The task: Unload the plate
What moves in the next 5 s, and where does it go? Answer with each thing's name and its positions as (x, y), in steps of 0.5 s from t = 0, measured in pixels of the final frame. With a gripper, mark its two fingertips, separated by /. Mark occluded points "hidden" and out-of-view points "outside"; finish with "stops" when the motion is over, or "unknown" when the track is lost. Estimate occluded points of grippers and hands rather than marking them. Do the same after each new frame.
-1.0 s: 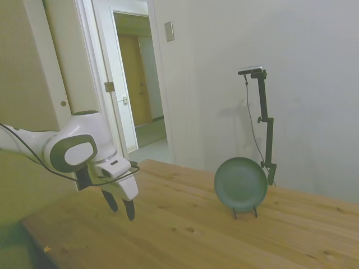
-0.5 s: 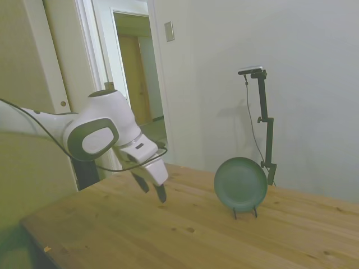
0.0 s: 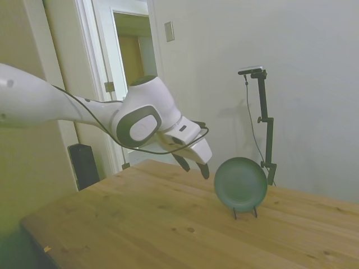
green plate: (241, 184) (241, 184) (241, 184) (241, 184) (241, 184) (241, 184) (241, 184) (238, 177) (236, 170) (210, 153) (193, 184)
gripper: (207, 177)/(190, 169) (207, 172)/(190, 165) (222, 173)/(205, 164) (232, 169)/(215, 161) (232, 168)/(216, 160) (229, 168)/(213, 159) (227, 167)/(216, 161) (224, 165)/(219, 161) (219, 154)/(219, 154) (192, 133)/(192, 133) (175, 168)/(175, 168)

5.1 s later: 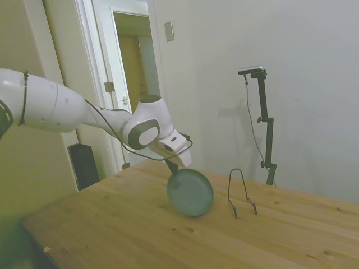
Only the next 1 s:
green plate: (190, 192) (196, 201) (196, 203)
gripper: (176, 173)/(176, 173) (180, 187)/(180, 187) (180, 188)/(180, 188)

